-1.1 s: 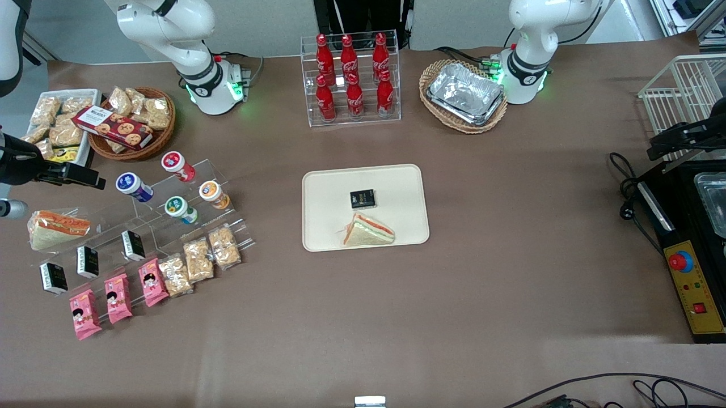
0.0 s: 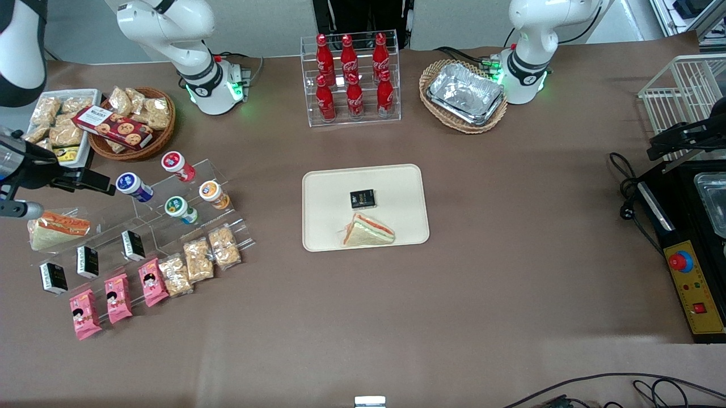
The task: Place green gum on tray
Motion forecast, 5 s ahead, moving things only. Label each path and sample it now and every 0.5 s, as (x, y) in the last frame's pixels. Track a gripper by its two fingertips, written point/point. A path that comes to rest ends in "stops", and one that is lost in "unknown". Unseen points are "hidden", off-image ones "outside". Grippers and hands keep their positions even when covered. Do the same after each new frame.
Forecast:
green gum bottle: (180, 210) (180, 210) (180, 210) (180, 210) (180, 210) (171, 208) (162, 207) (137, 190) (172, 177) (260, 170) (294, 185)
gripper: (77, 188)/(114, 191) (110, 196)/(143, 199) (136, 207)/(167, 209) (151, 211)/(180, 212) (158, 211)/(187, 213) (168, 212)/(186, 212) (147, 208)/(167, 207) (106, 186)/(129, 185) (147, 170)/(170, 170) (243, 164)/(266, 167) (288, 186)/(307, 188)

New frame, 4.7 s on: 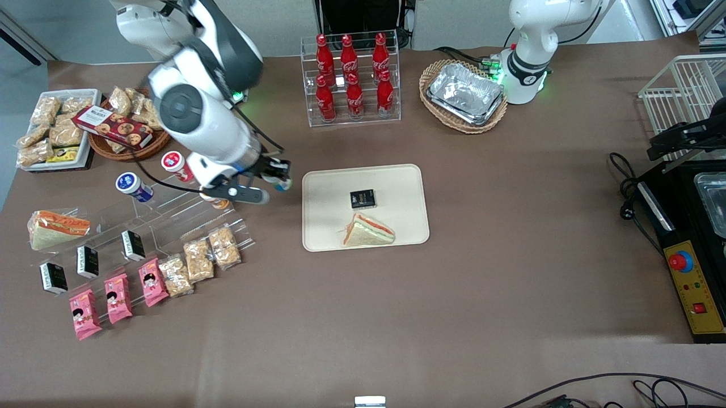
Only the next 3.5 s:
green gum bottle: (279, 178) (304, 190) (317, 195) stops
gripper: (265, 175)/(286, 177) (297, 189)/(315, 190) (304, 194)/(321, 196) (307, 194)/(328, 198) (289, 198)/(318, 204) (214, 195)/(247, 201) (117, 182)/(153, 183) (63, 166)/(103, 167)

